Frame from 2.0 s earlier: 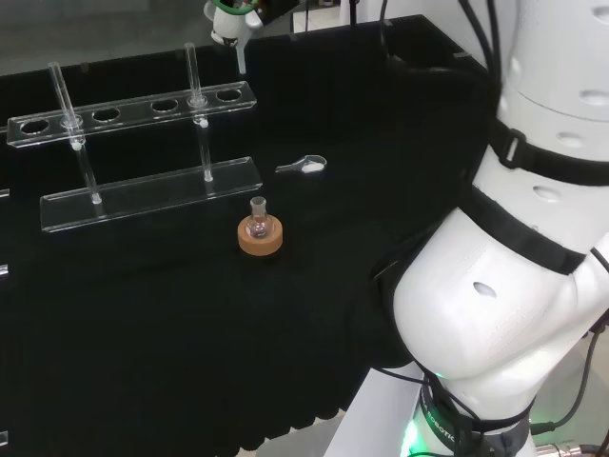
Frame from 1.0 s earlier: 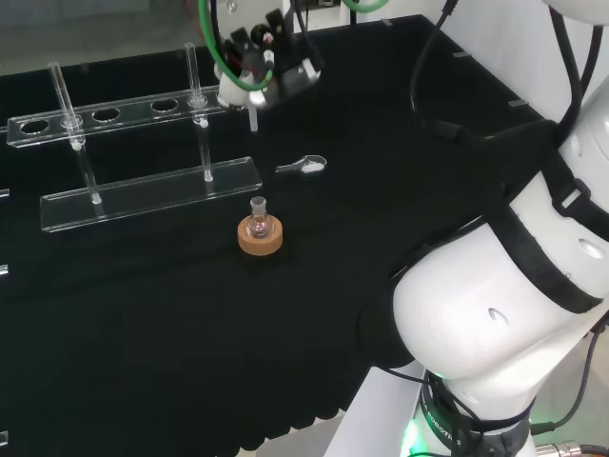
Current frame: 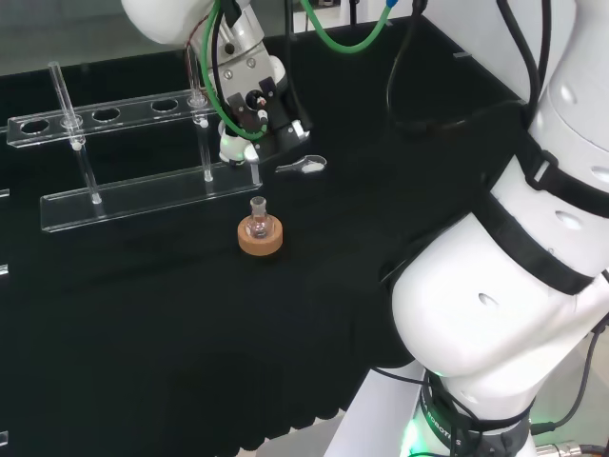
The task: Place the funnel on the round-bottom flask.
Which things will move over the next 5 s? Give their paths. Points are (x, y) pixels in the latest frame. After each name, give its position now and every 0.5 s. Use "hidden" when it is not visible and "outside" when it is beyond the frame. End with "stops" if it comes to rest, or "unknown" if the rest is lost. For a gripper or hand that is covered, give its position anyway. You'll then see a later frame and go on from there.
translucent plastic funnel: (250, 149) (253, 158) (257, 162) (258, 161) (264, 165) (263, 167) (270, 161) (267, 159) (247, 165) (245, 175) (243, 175)
robot's hand: (247, 134) (251, 145) (254, 148) (255, 148) (262, 152) (256, 157) (265, 146) (272, 142) (241, 146) (240, 156) (241, 156)

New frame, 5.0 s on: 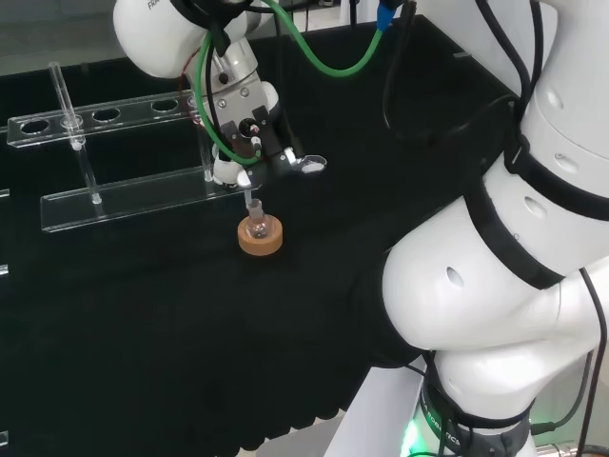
translucent plastic funnel: (243, 175) (251, 177) (246, 179) (245, 180) (252, 178) (265, 175) (263, 176) (259, 179) stops
robot's hand: (241, 156) (245, 162) (242, 162) (239, 165) (249, 165) (260, 163) (257, 167) (256, 169) (252, 169) (245, 172) (252, 172)

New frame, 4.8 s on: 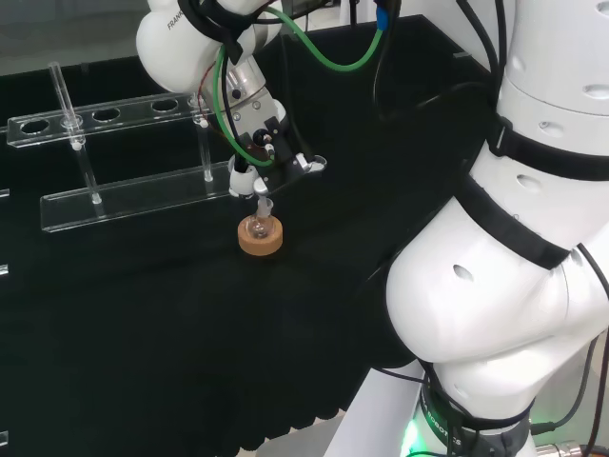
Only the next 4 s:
translucent plastic funnel: (258, 183) (257, 183) (256, 184) (254, 184) (251, 185) (246, 186) (243, 188) (246, 187) (249, 185)
robot's hand: (252, 173) (251, 173) (251, 174) (249, 175) (247, 176) (244, 177) (233, 175) (225, 170) (214, 154)

